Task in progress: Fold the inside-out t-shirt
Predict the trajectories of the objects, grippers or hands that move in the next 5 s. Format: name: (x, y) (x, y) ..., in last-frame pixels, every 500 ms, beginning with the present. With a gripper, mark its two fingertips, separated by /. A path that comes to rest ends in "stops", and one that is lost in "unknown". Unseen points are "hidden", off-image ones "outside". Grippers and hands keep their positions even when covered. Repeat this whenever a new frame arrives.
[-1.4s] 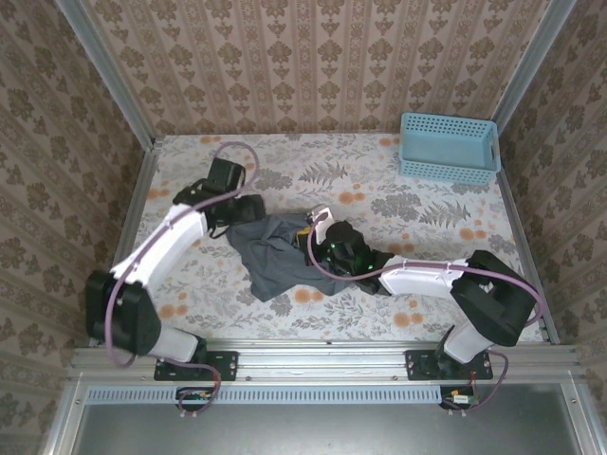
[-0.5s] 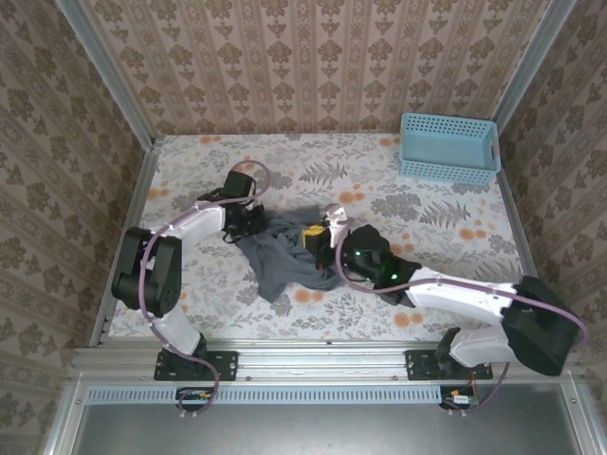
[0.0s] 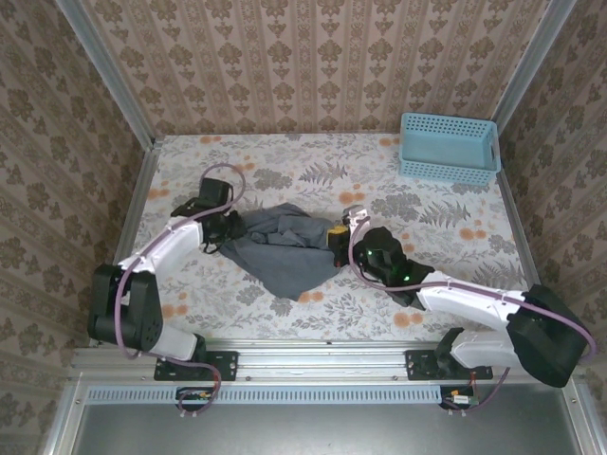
dark gray t-shirt: (285, 248) (289, 239) (293, 230) (296, 230) (300, 243) (299, 253) (298, 261) (299, 270) (302, 253) (306, 219) (298, 225)
robot's left gripper: (234, 232)/(241, 229) (269, 235)/(294, 235) (286, 221)/(287, 221) (239, 160)/(239, 160) (252, 197)/(252, 197) (231, 265)/(231, 265) (225, 266)/(225, 266) (228, 252)/(228, 252) (226, 199)/(227, 199) (212, 118)/(213, 118) (207, 211)/(212, 209)
robot's right gripper: (328, 231)/(329, 231) (329, 247)/(329, 246) (333, 244)/(334, 243) (350, 213)/(351, 213) (334, 230)/(357, 224) (310, 214)/(332, 210) (304, 276)/(323, 267) (283, 247)/(300, 238) (314, 213)/(315, 213) (369, 138)/(370, 137) (285, 232)/(287, 231)

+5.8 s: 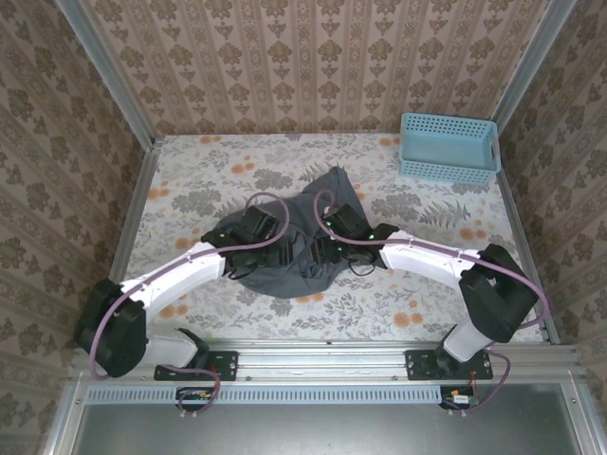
dark gray t-shirt: (292, 238) (294, 237) (296, 235) (295, 234) (295, 234) (297, 233) (303, 235) (307, 238) (306, 238) (282, 211) (263, 202)
robot's left gripper: (261, 255)/(286, 253) (276, 254)/(278, 254) (255, 263)/(256, 263) (267, 261)/(267, 261) (267, 260)/(267, 260) (263, 257)/(264, 257) (259, 245)/(259, 245) (266, 251)/(267, 251) (266, 251)/(266, 251) (222, 179)/(222, 179) (187, 132)/(187, 132)
robot's right gripper: (317, 251)/(333, 247) (321, 259)/(324, 259) (326, 250)/(336, 248) (324, 259)/(333, 256) (319, 260)/(330, 257) (319, 254)/(320, 254) (354, 248)/(355, 248) (341, 246)/(364, 241) (321, 256)/(336, 250) (323, 185)/(323, 185) (325, 173)/(326, 172)

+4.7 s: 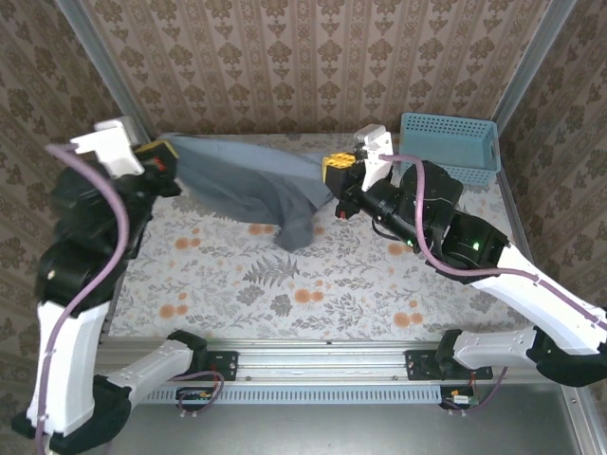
dark gray t-shirt: (259, 184) (267, 213) (313, 252) (310, 255) (311, 254) (316, 247) (316, 248) (312, 254) (309, 247) (300, 227) (304, 243)
robot's left gripper: (169, 143)/(169, 143) (263, 144)/(263, 144) (304, 203)/(325, 208) (208, 238)/(236, 229) (212, 247)/(228, 236) (208, 201)/(208, 200) (216, 206)/(229, 199) (262, 202)/(281, 196) (257, 185)/(258, 185) (213, 196)/(213, 196) (239, 236)/(260, 232)
robot's right gripper: (324, 160)/(324, 160) (375, 188)/(375, 188) (402, 236)/(421, 241) (304, 222)/(327, 217) (278, 220)/(291, 216) (295, 186)/(296, 185) (345, 217)/(345, 216) (355, 249)/(355, 248) (371, 223)/(372, 223) (377, 235)/(377, 235) (361, 255)/(362, 255)

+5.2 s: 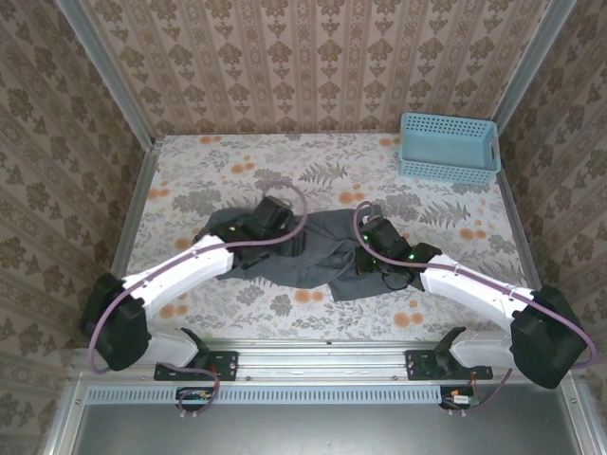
dark gray t-shirt: (306, 249) (306, 249) (306, 249) (306, 249) (306, 249) (306, 249) (306, 249) (306, 249) (305, 248) (296, 244) (292, 243)
robot's left gripper: (273, 236)/(297, 240) (299, 255)/(317, 260) (298, 245)/(301, 245) (303, 239)/(304, 239) (296, 236)/(304, 236) (289, 243)/(297, 243) (285, 239)/(295, 239) (281, 241)/(292, 241) (267, 244)/(279, 242) (249, 234)/(259, 229) (250, 237)/(262, 232)
robot's right gripper: (360, 254)/(361, 254) (364, 253)/(364, 253) (367, 264)/(368, 264) (351, 254)/(364, 251) (313, 253)/(321, 251) (303, 252)/(311, 250) (317, 249)/(325, 246) (320, 245)/(330, 242) (326, 244)/(326, 244) (348, 256)/(349, 256) (349, 260)/(363, 256)

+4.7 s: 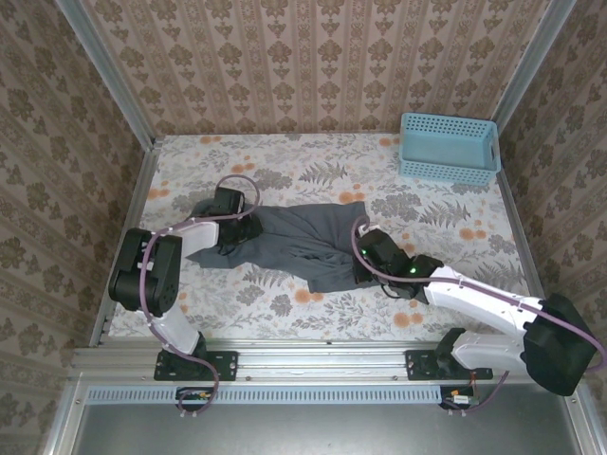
robot's left gripper: (246, 234)/(257, 229) (252, 241)/(265, 237) (251, 242)/(264, 238) (250, 242)/(264, 238) (259, 244)/(274, 241) (262, 246)/(279, 243) (264, 246)/(282, 244) (263, 249)/(282, 247) stops
robot's right gripper: (357, 259)/(359, 259) (330, 252)/(345, 247) (328, 263)/(343, 257) (348, 254)/(349, 254) (370, 251)/(373, 250) (362, 220)/(377, 220) (338, 238)/(353, 235) (335, 245)/(346, 243) (329, 235)/(336, 233) (325, 223)/(331, 222) (323, 248)/(332, 246)

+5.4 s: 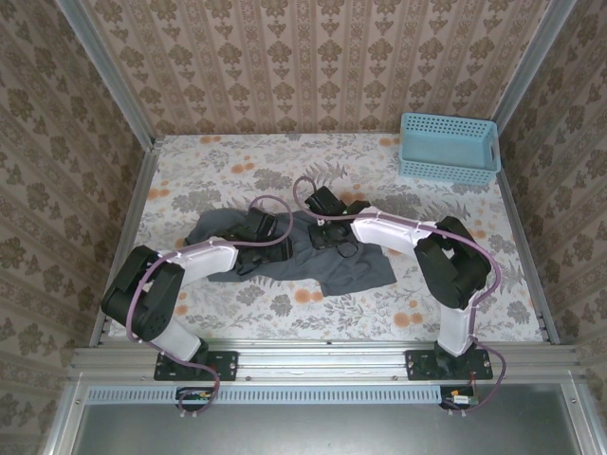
dark gray t-shirt: (297, 247) (297, 247) (299, 247) (302, 247) (305, 247) (306, 247) (310, 246) (312, 242) (308, 253) stops
robot's left gripper: (266, 251)/(287, 249) (266, 251)/(287, 249) (259, 250)/(281, 247) (198, 260)/(222, 246) (209, 260)/(226, 249) (212, 254)/(218, 250) (211, 238)/(212, 238) (184, 200)/(184, 200) (192, 220)/(192, 219) (203, 213)/(203, 213) (205, 216)/(205, 216)
robot's right gripper: (317, 239)/(324, 237) (318, 242)/(326, 240) (328, 236)/(329, 236) (354, 224)/(355, 224) (357, 229)/(358, 228) (360, 226)/(361, 226) (366, 222)/(367, 222) (393, 211)/(394, 211) (368, 228)/(370, 228) (356, 229)/(364, 229) (354, 231)/(365, 232)

